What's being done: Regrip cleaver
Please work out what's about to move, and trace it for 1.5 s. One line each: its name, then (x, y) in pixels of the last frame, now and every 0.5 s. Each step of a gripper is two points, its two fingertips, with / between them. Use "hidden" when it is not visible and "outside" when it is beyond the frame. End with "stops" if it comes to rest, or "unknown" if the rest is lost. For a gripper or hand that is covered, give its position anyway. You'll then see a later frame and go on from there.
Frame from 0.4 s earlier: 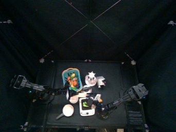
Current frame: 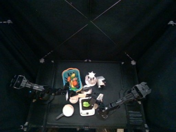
toy cleaver with black handle: (84, 95) (83, 98) (84, 98) (85, 98)
robot's left gripper: (78, 93)/(78, 95) (77, 96)/(77, 97) (78, 97)/(78, 98) (79, 97)/(78, 98)
robot's right gripper: (90, 99)/(93, 93) (90, 103)/(91, 97) (89, 102)/(91, 96) (89, 102)/(91, 96)

